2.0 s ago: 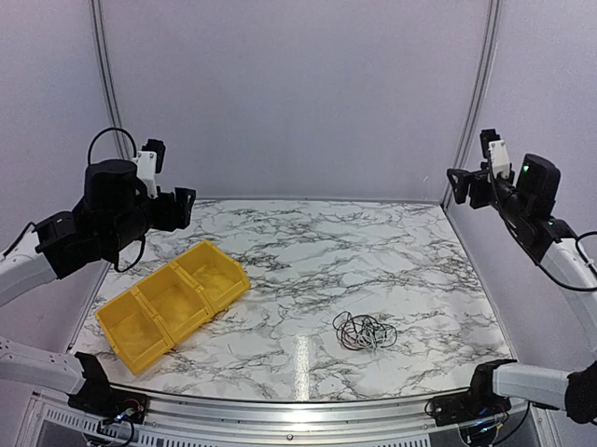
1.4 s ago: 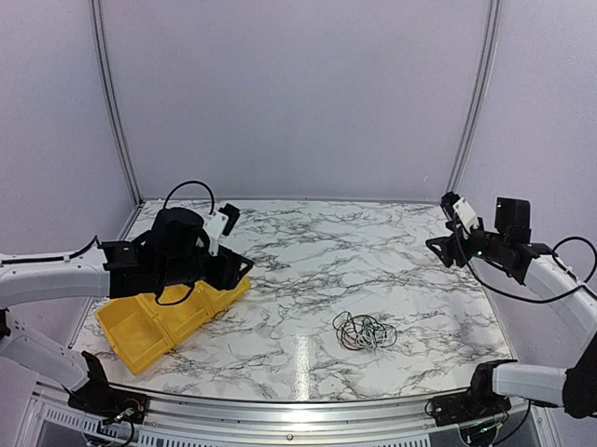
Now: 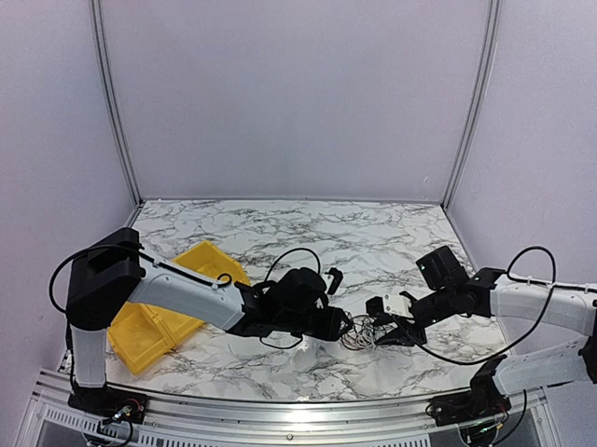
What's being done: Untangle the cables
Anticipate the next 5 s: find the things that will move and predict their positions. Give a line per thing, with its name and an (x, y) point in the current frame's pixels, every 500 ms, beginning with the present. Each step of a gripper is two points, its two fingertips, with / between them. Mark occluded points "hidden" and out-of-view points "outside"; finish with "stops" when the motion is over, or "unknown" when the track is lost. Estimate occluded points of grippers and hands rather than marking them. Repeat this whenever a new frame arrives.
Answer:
black cable: (359, 329) (359, 329) (359, 329) (359, 329) (359, 329) (359, 328) (359, 325) (351, 303) (339, 293) (350, 361) (346, 360)
robot's left gripper: (338, 323)/(350, 325) (352, 310)/(361, 309) (342, 317)/(352, 315) (340, 316)/(350, 313) (345, 320)/(355, 316) (343, 324)/(352, 321) (346, 313)/(346, 313) (324, 247)/(324, 246) (245, 151)/(245, 150) (162, 121)/(163, 121) (273, 307)/(292, 319)
robot's right gripper: (376, 343)/(374, 325) (375, 336)/(375, 327) (375, 334)/(375, 329) (375, 334)/(375, 331) (375, 334)/(375, 331) (375, 334)/(375, 331) (375, 335)/(375, 333) (376, 337)/(376, 337) stops

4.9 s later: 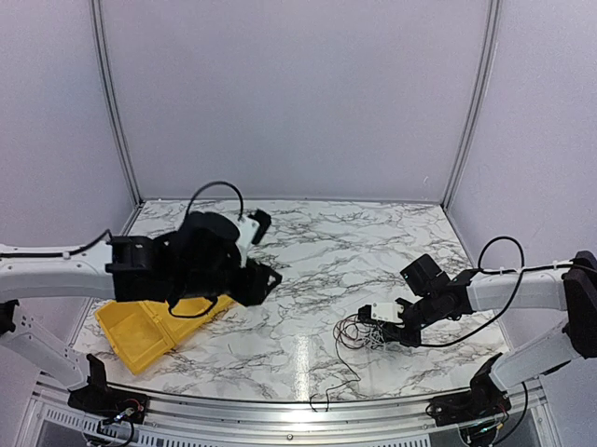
black cable: (346, 360) (346, 360) (346, 360) (302, 298) (245, 241) (191, 228) (197, 246) (201, 255) (205, 265) (210, 274) (214, 281)
robot's left gripper: (260, 269)/(280, 279) (319, 330)/(334, 344) (342, 333)/(342, 333) (304, 258)/(304, 258) (205, 169)/(206, 169) (156, 167)/(157, 167) (164, 201)/(165, 201) (179, 213)/(179, 213) (186, 218)/(187, 218) (202, 245)/(203, 245) (208, 265)/(208, 265)

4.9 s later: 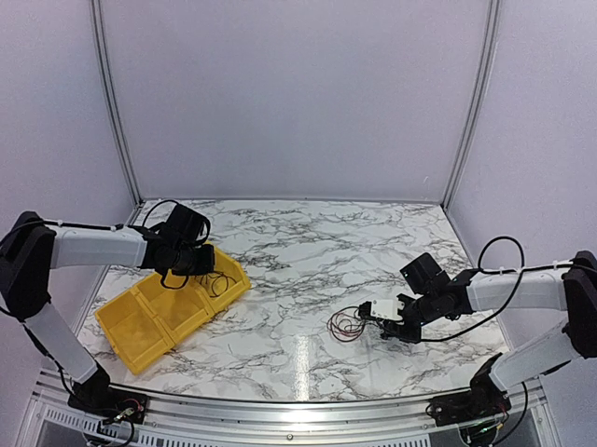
thick red cable: (345, 326) (345, 326) (345, 326) (345, 326) (345, 326) (345, 326) (341, 318) (312, 263) (264, 207) (225, 231) (182, 272)
thin red cable: (348, 326) (348, 326) (348, 326) (348, 326) (348, 326) (348, 326) (346, 324) (332, 314) (323, 306) stops
robot's left gripper: (207, 264)/(208, 264) (196, 259)/(213, 257) (207, 242)/(230, 242) (289, 300)/(309, 307) (319, 318)/(334, 319) (326, 318)/(334, 317) (332, 322)/(333, 322) (314, 272)/(314, 272) (232, 200)/(233, 199) (203, 226)/(204, 226) (157, 263)/(159, 263)
robot's right gripper: (382, 334)/(383, 328) (382, 334)/(383, 328) (383, 332)/(384, 322) (391, 308)/(394, 288) (369, 345)/(368, 326) (370, 343)/(369, 326) (371, 343)/(370, 326) (367, 332)/(367, 327) (368, 329)/(368, 329) (371, 330)/(373, 313) (377, 326)/(380, 307)

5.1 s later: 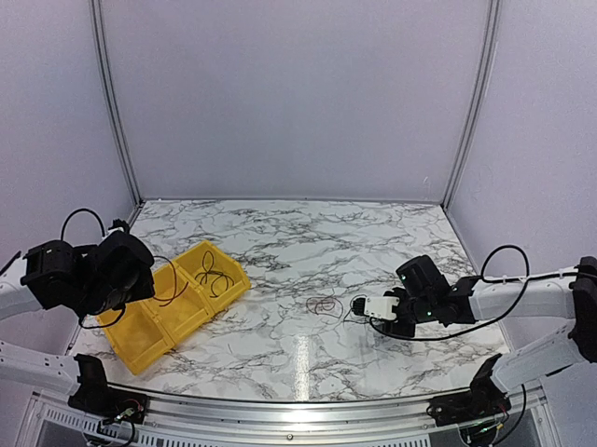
thick red cable: (167, 283) (129, 305) (132, 323) (132, 336) stops
thin red cable: (324, 305) (324, 305) (324, 305) (324, 305) (324, 305) (324, 305) (324, 305) (329, 303) (341, 289) (342, 286) (336, 291)
robot's left gripper: (144, 277)/(145, 277) (108, 300)/(109, 299) (111, 316)/(112, 315) (105, 302)/(122, 294) (204, 259)/(220, 261) (286, 294)/(300, 295) (304, 305)/(312, 303) (311, 302)/(312, 302) (325, 267)/(325, 267) (328, 271)/(329, 271) (326, 272)/(333, 274)
robot's right gripper: (377, 326)/(380, 307) (378, 327)/(380, 307) (378, 327)/(380, 308) (378, 327)/(380, 308) (379, 319)/(383, 300) (380, 317)/(384, 298) (380, 318)/(384, 299) (383, 314)/(388, 295) (373, 271)/(376, 246) (365, 284)/(364, 257) (358, 265)/(358, 265)

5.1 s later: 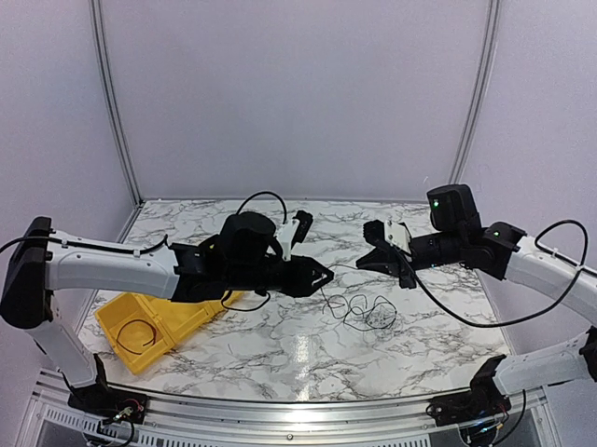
thin red cable: (335, 292) (334, 294) (334, 294) (337, 289) (352, 255) (363, 239) (372, 224) (359, 277) (353, 294) (348, 289) (352, 293)
robot's left gripper: (320, 275)/(332, 277) (284, 317)/(297, 321) (324, 318)/(337, 319) (332, 320)/(332, 320) (314, 337)/(314, 337) (315, 336)/(315, 336) (294, 340)/(305, 341) (304, 308)/(320, 315) (332, 297)/(338, 298) (330, 286)/(330, 286) (326, 280)/(340, 285)
robot's right gripper: (358, 265)/(358, 265) (357, 264)/(357, 264) (358, 264)/(358, 264) (366, 253)/(366, 253) (396, 168)/(396, 168) (416, 141)/(416, 141) (396, 184)/(396, 184) (366, 242)/(366, 241) (360, 244)/(360, 244) stops

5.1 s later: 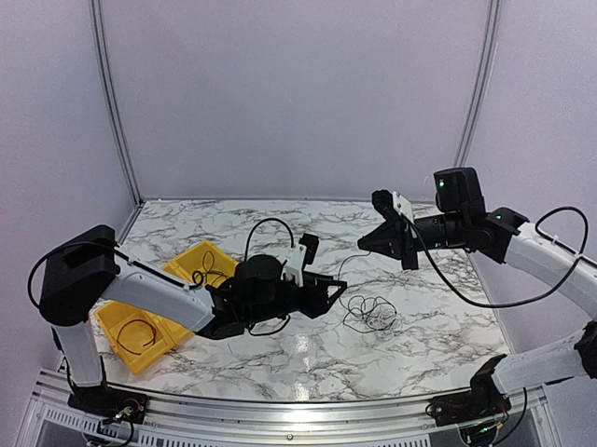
thin red cable: (354, 294) (344, 284) (254, 227) (159, 267) (125, 284) (112, 288) (106, 297) (123, 321) (128, 331) stops
robot's left gripper: (331, 280)/(344, 285) (332, 273)/(332, 273) (232, 196)/(232, 196) (136, 255)/(137, 254) (93, 277)/(94, 276) (71, 269)/(71, 269) (93, 298)/(94, 298) (102, 319)/(106, 315) (104, 304)/(123, 289) (224, 272)/(248, 279) (273, 290)/(294, 294)
robot's right gripper: (359, 245)/(359, 245) (371, 248)/(374, 231) (376, 285)/(380, 266) (378, 283)/(383, 263) (377, 286)/(382, 266) (377, 288)/(381, 268) (377, 289)/(382, 269) (377, 289)/(382, 270) (377, 291)/(381, 272) (378, 300)/(380, 286) (354, 300)/(359, 285)

